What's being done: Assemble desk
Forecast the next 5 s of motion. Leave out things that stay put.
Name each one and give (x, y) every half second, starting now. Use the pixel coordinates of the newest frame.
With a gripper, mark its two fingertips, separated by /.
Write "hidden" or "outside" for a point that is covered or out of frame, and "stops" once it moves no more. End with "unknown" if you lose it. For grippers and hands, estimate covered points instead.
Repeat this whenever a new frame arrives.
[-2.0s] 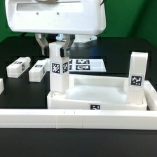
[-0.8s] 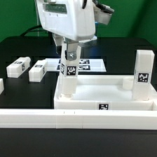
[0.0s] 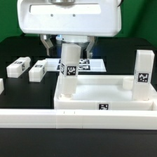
white desk leg: (69, 70) (69, 70) (69, 70) (68, 70) (67, 70) (66, 70) (67, 71) stops
gripper: (55, 56)/(83, 58) (54, 57)/(86, 57) (54, 60)/(81, 58) (60, 59)/(74, 58) (60, 59)/(74, 58) (60, 58)/(73, 59) (63, 58)/(73, 61) (66, 58)/(74, 61) (60, 57)/(82, 62) (54, 59)/(85, 60) (51, 60)/(82, 58)

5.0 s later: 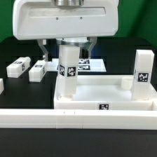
white desk leg: (68, 71) (68, 71) (67, 71) (67, 71) (67, 71) (66, 71) (66, 72) stops
gripper: (51, 60)/(82, 58) (58, 60)/(76, 58) (60, 60)/(73, 59) (60, 59)/(74, 59) (62, 59)/(74, 61) (64, 58)/(74, 61) (54, 59)/(83, 61) (50, 60)/(82, 59) (49, 62)/(78, 58) (57, 61)/(70, 59) (57, 61)/(71, 60)

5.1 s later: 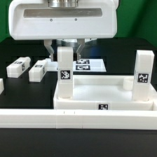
gripper: (58, 61)/(72, 60) (61, 60)/(73, 62) (59, 59)/(80, 63) (55, 60)/(86, 61) (52, 62)/(84, 60) (53, 64)/(80, 59) (57, 63)/(73, 59) (59, 62)/(71, 60) (59, 62)/(73, 61) (60, 61)/(74, 62) (62, 61)/(74, 62)

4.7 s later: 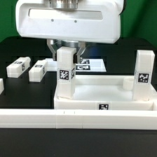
gripper: (61, 61)/(74, 62) (58, 60)/(79, 63) (52, 61)/(84, 62) (51, 64)/(82, 61) (52, 66)/(77, 60) (57, 65)/(70, 61) (58, 65)/(68, 62) (58, 64)/(71, 63) (60, 63)/(74, 64) (61, 63)/(74, 65) (54, 63)/(83, 65)

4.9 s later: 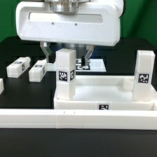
gripper: (55, 63)/(81, 65) (52, 65)/(84, 63) (52, 67)/(78, 62) (53, 68)/(72, 61) (58, 66)/(66, 62) (57, 65)/(67, 63) (58, 65)/(72, 64) (61, 64)/(74, 65) (63, 63)/(75, 65) (57, 63)/(82, 66) (53, 64)/(84, 65)

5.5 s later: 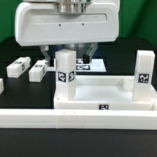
white desk leg: (66, 75) (66, 75) (67, 75) (67, 75) (67, 75) (66, 74) (59, 74) (57, 74) stops
white desk top: (104, 94) (104, 94) (104, 94) (104, 94) (104, 94) (103, 94) (98, 95) (96, 95) stops
white desk leg: (144, 76) (144, 76) (143, 76) (143, 76) (143, 76) (143, 76) (138, 79) (136, 81) stops
gripper: (53, 66)/(83, 63) (54, 67)/(78, 62) (59, 66)/(70, 63) (59, 65)/(70, 63) (59, 64)/(72, 64) (59, 64)/(73, 64) (54, 63)/(68, 64) (53, 62)/(65, 64) (53, 55)/(78, 59) (69, 40)/(95, 43) (74, 42)/(98, 46)

